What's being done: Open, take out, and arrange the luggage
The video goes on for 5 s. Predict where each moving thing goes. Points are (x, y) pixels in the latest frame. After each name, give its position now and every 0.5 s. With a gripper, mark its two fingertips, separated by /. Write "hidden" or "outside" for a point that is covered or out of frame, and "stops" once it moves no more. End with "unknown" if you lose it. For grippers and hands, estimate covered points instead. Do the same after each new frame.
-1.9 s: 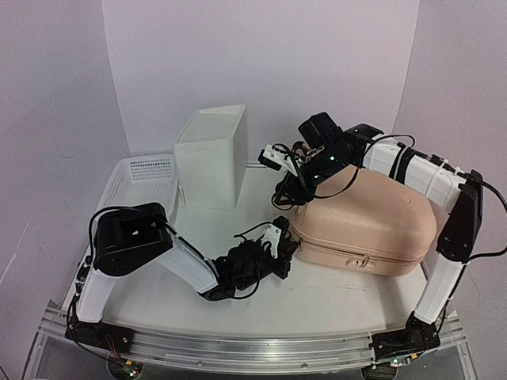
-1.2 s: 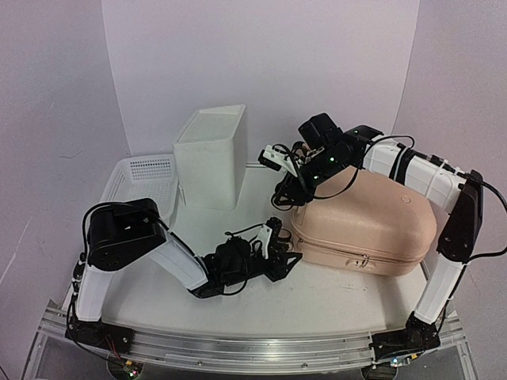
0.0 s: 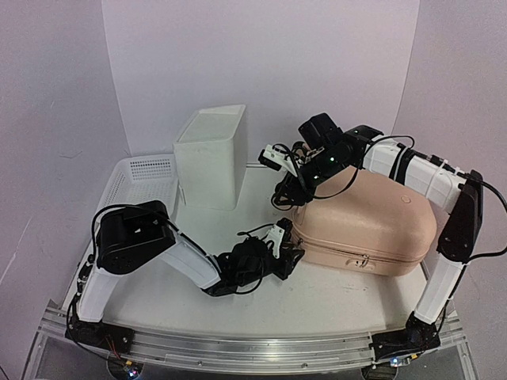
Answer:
pink hard-shell suitcase: (359, 214) (359, 214) (359, 214) (358, 214) (359, 216) (361, 219) (366, 223) stops
robot's left gripper: (292, 246)/(302, 251) (297, 248)/(302, 251) (293, 243)/(301, 247) (294, 242)/(294, 242) (281, 231)/(282, 231) (274, 233)/(289, 241) (286, 238)/(300, 244) (291, 257)/(301, 271) (286, 254)/(296, 264) (290, 247)/(299, 254) (296, 249)/(300, 253)
robot's right gripper: (275, 203)/(280, 191) (275, 202)/(280, 190) (275, 201)/(280, 190) (274, 201)/(280, 189) (274, 203)/(280, 191) (277, 209)/(282, 197) stops

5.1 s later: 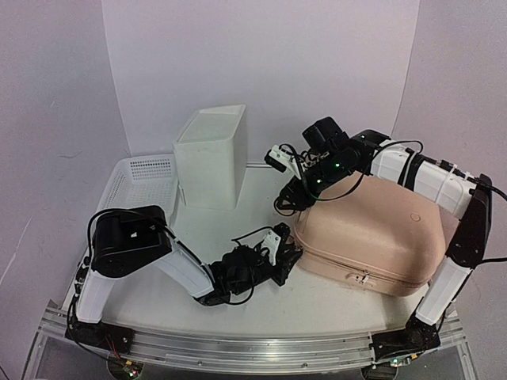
robot's left gripper: (295, 249)/(301, 253) (297, 250)/(302, 254) (298, 254)/(299, 254) (299, 252)/(306, 260) (298, 248)/(307, 254) (294, 246)/(302, 251) (282, 234)/(282, 234) (271, 253)/(282, 263) (288, 242)/(292, 248) (292, 251)/(293, 255) (299, 255)/(300, 258)

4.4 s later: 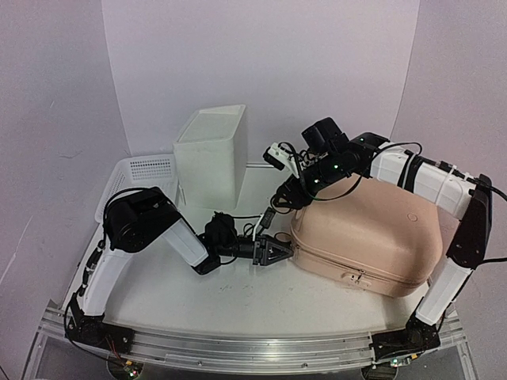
robot's left gripper: (291, 250)/(293, 253) (298, 256)/(299, 259) (298, 254)/(299, 256) (293, 250)/(295, 252) (297, 255)/(300, 258) (298, 253)/(302, 258) (292, 246)/(297, 249) (292, 246)/(297, 249) (290, 242)/(290, 242) (270, 234)/(285, 247) (282, 248)/(296, 261)

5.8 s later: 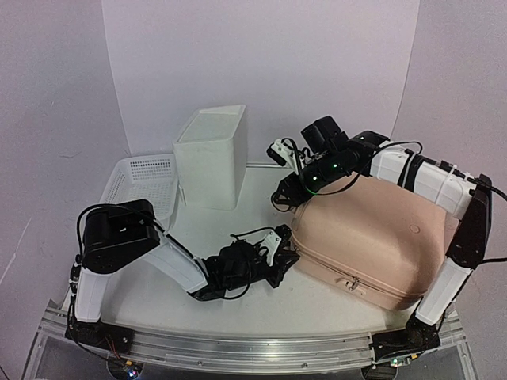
robot's left gripper: (293, 253)/(296, 255) (281, 241)/(281, 242) (274, 236)/(285, 248) (288, 242)/(296, 252) (283, 258)/(290, 269) (288, 253)/(297, 265) (292, 253)/(297, 259) (292, 254)/(297, 260) (294, 257)/(299, 263) (296, 259)/(296, 259) (282, 252)/(283, 252)
robot's right gripper: (274, 200)/(285, 192) (272, 204)/(282, 196) (276, 206)/(284, 199) (280, 205)/(287, 199) (279, 205)/(287, 198) (278, 203)/(286, 197) (278, 203)/(286, 197) (278, 203)/(286, 197) (278, 203)/(286, 197) (277, 202)/(285, 195) (278, 218)/(282, 209)

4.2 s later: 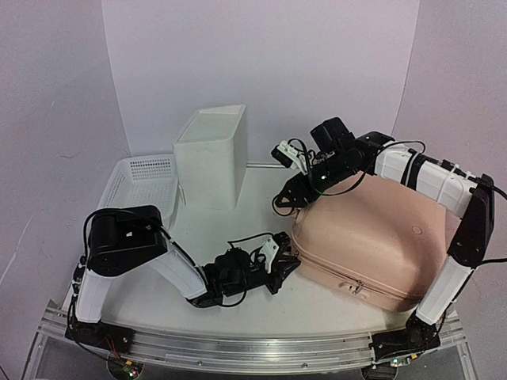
pink hard-shell suitcase: (368, 234) (369, 236) (369, 239) (368, 238) (368, 237) (358, 232) (348, 226) stops
robot's left gripper: (296, 259)/(298, 262) (292, 255)/(293, 256) (286, 257)/(287, 257) (299, 253)/(299, 254) (282, 250)/(282, 251) (273, 223)/(274, 223) (262, 212)/(262, 212) (262, 201)/(263, 201) (261, 199)/(266, 199) (234, 209)/(251, 211) (240, 224)/(258, 234)
robot's right gripper: (278, 203)/(286, 196) (276, 203)/(284, 196) (286, 225)/(287, 215) (300, 225)/(302, 210) (286, 231)/(288, 218) (281, 253)/(276, 241) (306, 275)/(298, 257) (307, 277)/(299, 259) (304, 273)/(298, 255) (275, 216)/(285, 204) (266, 156)/(289, 152)

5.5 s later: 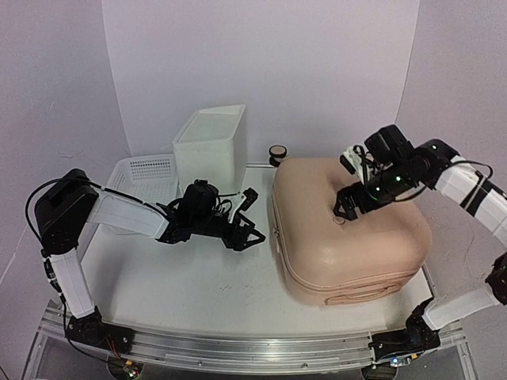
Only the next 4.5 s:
pink hard-shell suitcase: (347, 226) (347, 226) (347, 226) (347, 226) (347, 226) (338, 219) (334, 209) (335, 209) (335, 208) (326, 204)
robot's left gripper: (255, 227)/(264, 239) (272, 234)/(278, 247) (278, 233)/(281, 243) (279, 235)/(279, 236) (278, 236)/(278, 236) (268, 238)/(268, 239) (264, 248)/(265, 248) (272, 255)/(272, 256) (272, 255)/(272, 255) (257, 233)/(257, 233)
robot's right gripper: (335, 211)/(362, 201) (356, 223)/(384, 218) (356, 224)/(385, 218) (349, 231)/(377, 218) (337, 272)/(340, 230) (332, 266)/(337, 226) (308, 245)/(325, 211) (320, 206)/(349, 194) (370, 179)/(396, 187) (339, 201)/(357, 207)

